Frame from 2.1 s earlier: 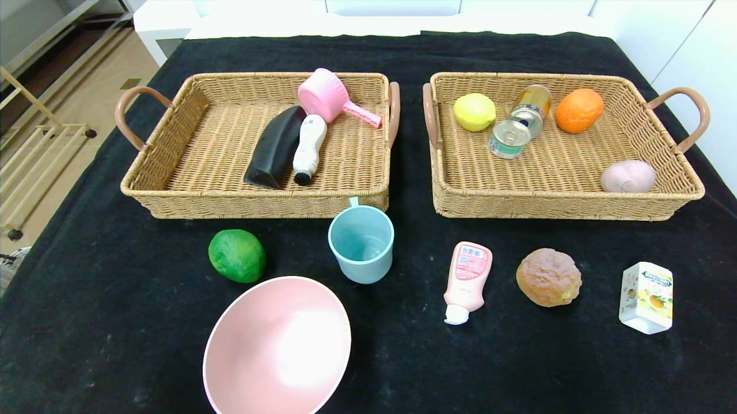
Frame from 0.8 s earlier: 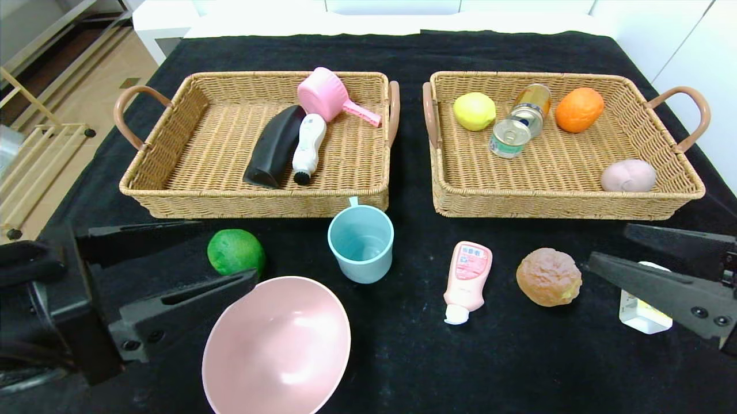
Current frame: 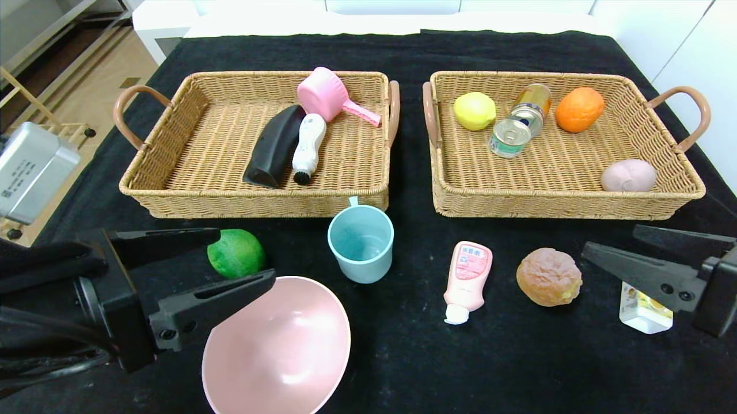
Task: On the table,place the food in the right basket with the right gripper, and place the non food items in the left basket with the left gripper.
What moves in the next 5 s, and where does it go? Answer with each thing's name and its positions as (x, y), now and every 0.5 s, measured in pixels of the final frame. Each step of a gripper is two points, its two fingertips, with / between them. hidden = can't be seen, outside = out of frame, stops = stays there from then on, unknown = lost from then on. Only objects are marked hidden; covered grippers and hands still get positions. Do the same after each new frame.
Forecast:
white juice carton: (646, 298) (646, 298) (646, 298) (646, 298) (646, 298) (646, 298) (647, 298) (648, 298) (649, 299) (650, 278) (652, 232)
left gripper: (274, 275)/(220, 232) (270, 268)/(212, 228) (265, 265)/(207, 225) (263, 261)/(205, 222) (263, 260)/(204, 221) (263, 261)/(204, 221) (263, 263)/(204, 222) stops
right gripper: (584, 251)/(634, 231) (624, 241)/(655, 238) (627, 227)/(656, 231) (627, 245)/(665, 246) (622, 263)/(671, 264) (613, 273)/(673, 279) (608, 278)/(672, 286) (612, 281)/(670, 287) (617, 285)/(669, 288) (620, 267)/(668, 268) (620, 224)/(669, 223)

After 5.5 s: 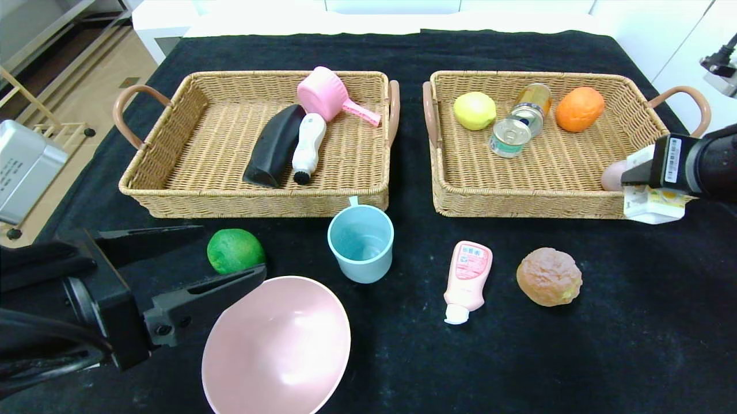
white juice carton: (654, 184) (623, 137) (595, 133) (576, 156) (569, 163) stops
right gripper: (621, 178)/(670, 176) (595, 132)/(641, 133) (573, 127)/(615, 130) (564, 132)/(608, 141) (558, 135)/(607, 145) (555, 152)/(607, 159) (550, 199)/(605, 202) (530, 235)/(588, 237) (518, 250)/(580, 253) (514, 262)/(578, 265) (511, 267)/(576, 271)

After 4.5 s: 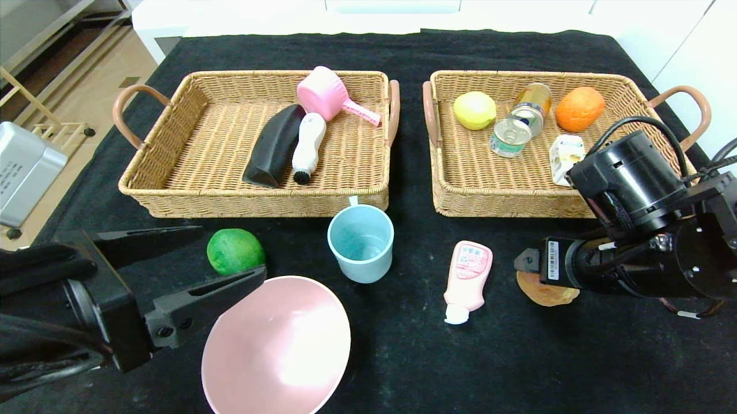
round bread bun: (548, 277) (548, 277) (548, 277) (549, 278) (549, 278) (567, 266) (584, 233) (593, 173) (573, 145) (556, 140) (545, 146)
right gripper: (514, 263)/(578, 266) (511, 267)/(576, 271) (510, 270)/(575, 274) (521, 273)/(570, 275) (522, 274)/(570, 276) (540, 262)/(588, 264) (557, 230)/(606, 231) (566, 171)/(615, 173) (549, 141)/(594, 144) (532, 137)/(577, 140) (519, 140)/(572, 144)

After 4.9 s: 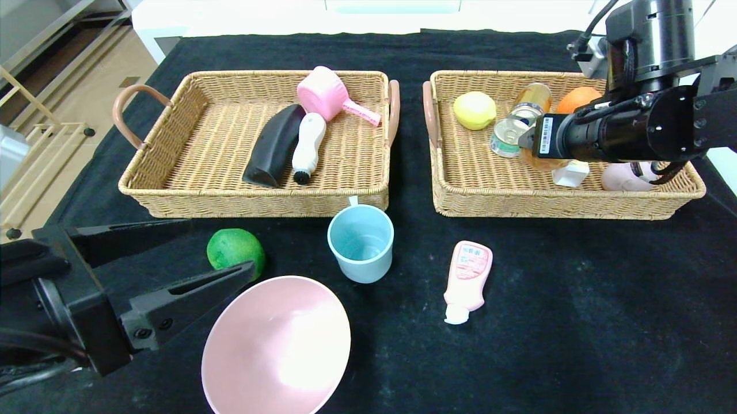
round bread bun: (549, 144) (516, 162) (506, 175) stops
left gripper: (253, 266)/(190, 223) (253, 266)/(190, 223) (252, 266)/(189, 223) (251, 264)/(187, 222) (249, 262)/(185, 220) (247, 260)/(182, 219) (250, 265)/(187, 223) (258, 276)/(195, 233) (264, 271)/(195, 229) (255, 286)/(208, 262) (244, 303)/(224, 300)
right gripper: (519, 140)/(572, 144) (514, 141)/(572, 145) (511, 143)/(570, 147) (497, 164)/(556, 164) (479, 191)/(539, 188) (461, 218)/(522, 211) (447, 242)/(505, 220) (486, 271)/(522, 225) (498, 279)/(534, 230) (509, 271)/(545, 224) (519, 260)/(557, 216)

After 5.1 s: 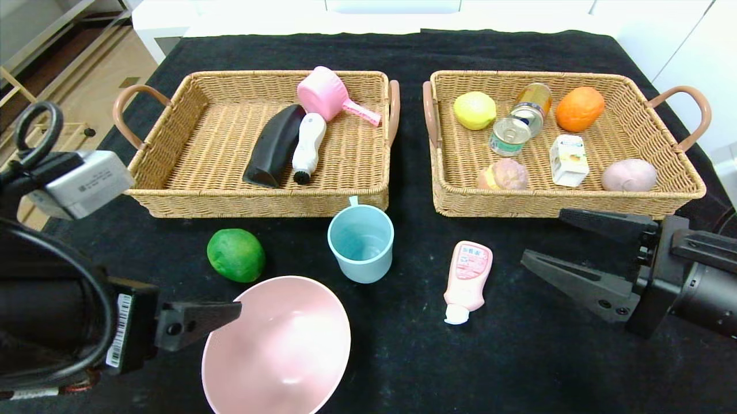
pink bowl: (276, 347) (276, 347) (276, 347) (276, 347) (276, 347) (287, 350) (297, 352) (294, 357) (265, 358) (226, 285) (228, 179)
left gripper: (241, 308)/(228, 310) (258, 327)/(224, 330) (275, 347)/(220, 349) (287, 355)/(220, 362) (282, 358)/(217, 367) (264, 361)/(227, 368) (253, 363)/(240, 368) (252, 357)/(239, 363) (229, 343)/(219, 350) (193, 276)/(187, 281) (195, 186)/(190, 191)

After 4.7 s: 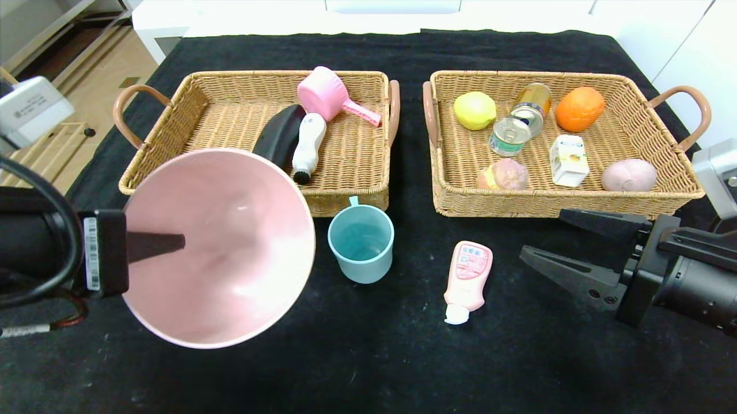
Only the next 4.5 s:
pink bowl: (218, 248) (233, 144) (274, 117) (308, 105) (319, 117) (334, 147) stops
left gripper: (185, 241)/(180, 247) (201, 158)/(196, 163) (243, 133)/(239, 139) (279, 121)/(274, 126) (289, 128)/(284, 133) (304, 127)/(275, 155) (320, 156)/(284, 175) (336, 188)/(295, 194) (364, 220)/(316, 222) (376, 233)/(325, 237)
right gripper: (521, 252)/(560, 214) (527, 243)/(566, 207) (530, 240)/(570, 204) (533, 237)/(573, 202) (534, 236)/(575, 201) (535, 234)/(577, 199) stops

